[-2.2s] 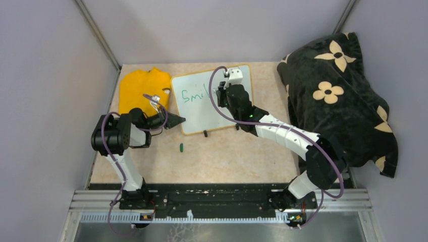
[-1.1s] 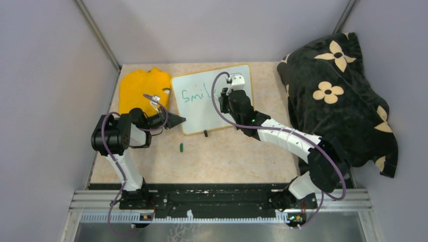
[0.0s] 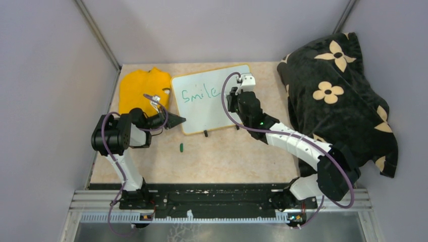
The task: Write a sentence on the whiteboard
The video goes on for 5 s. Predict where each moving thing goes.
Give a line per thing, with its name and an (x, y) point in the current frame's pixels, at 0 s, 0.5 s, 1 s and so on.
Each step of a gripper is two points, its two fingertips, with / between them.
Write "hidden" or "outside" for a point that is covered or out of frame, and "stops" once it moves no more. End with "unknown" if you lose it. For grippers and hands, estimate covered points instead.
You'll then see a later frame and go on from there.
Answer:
marker pen: (229, 98) (229, 98) (226, 106) (221, 116) (215, 124) (201, 120) (195, 120) (193, 120) (193, 122) (195, 124) (195, 125)
robot's right gripper: (229, 96)/(230, 96) (229, 97)/(231, 97) (228, 99)/(229, 99) (230, 100)/(232, 100) (214, 125)/(216, 124) (198, 119)/(200, 118) (197, 120)/(199, 119) (195, 119)/(197, 118) (195, 122)/(196, 121) (200, 126)/(202, 125) (200, 127)/(201, 126)

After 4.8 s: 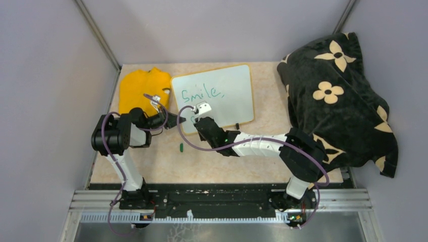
marker pen: (196, 126) (194, 125) (195, 122) (201, 114) (201, 114) (202, 114) (204, 120) (207, 121) (205, 117) stops
robot's right gripper: (201, 127)/(202, 126) (198, 128)/(200, 127) (196, 127)/(197, 126) (202, 114)/(203, 113) (203, 115)/(204, 114) (203, 116)/(205, 115) (206, 123)/(208, 123) (210, 124)/(212, 124) (204, 119)/(205, 118) stops

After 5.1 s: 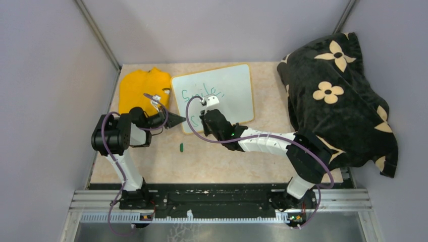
marker pen: (202, 118) (205, 118) (211, 118) (211, 117) (209, 115) (208, 116) (210, 119) (210, 117) (210, 115) (212, 115) (214, 114)
robot's right gripper: (203, 120)/(205, 120) (207, 119)/(208, 119) (210, 118)/(212, 117) (213, 119)/(214, 118) (211, 116)/(213, 116) (210, 118)/(212, 118) (212, 122)/(214, 122) (213, 119)/(215, 119) stops

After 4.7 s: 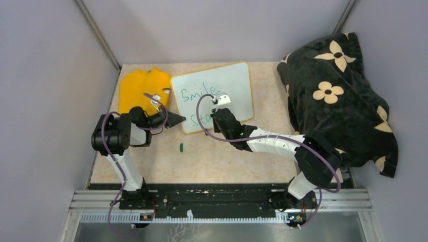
marker pen: (213, 116) (215, 112) (213, 110) (214, 109) (216, 111) (218, 112) (220, 107) (219, 110) (218, 116) (227, 112) (235, 107)
robot's right gripper: (215, 119)/(216, 118) (215, 114)/(217, 113) (214, 112)/(215, 111) (215, 111)/(217, 111) (216, 115)/(218, 115) (219, 115)/(221, 115) (221, 109)/(222, 109) (219, 111)/(221, 111) (219, 123)/(221, 122) (219, 122)/(221, 122) (234, 103)/(236, 103)

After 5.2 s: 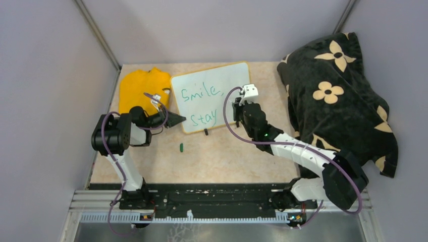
marker pen: (235, 107) (228, 113) (226, 115) (225, 114) (224, 113) (223, 116) (224, 121) (227, 120) (231, 111) stops
robot's right gripper: (234, 103)/(236, 103) (228, 106)/(230, 106) (229, 108)/(231, 108) (228, 109)/(230, 108) (227, 109)/(228, 108) (225, 113)/(227, 112) (227, 120)/(229, 120) (229, 120)/(231, 119) (231, 108)/(233, 108) (229, 111)/(231, 111) (229, 112)/(230, 112)

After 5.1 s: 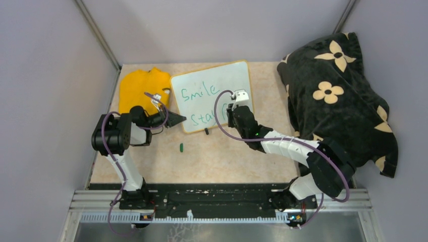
marker pen: (228, 111) (227, 112) (230, 112) (233, 112) (234, 112) stops

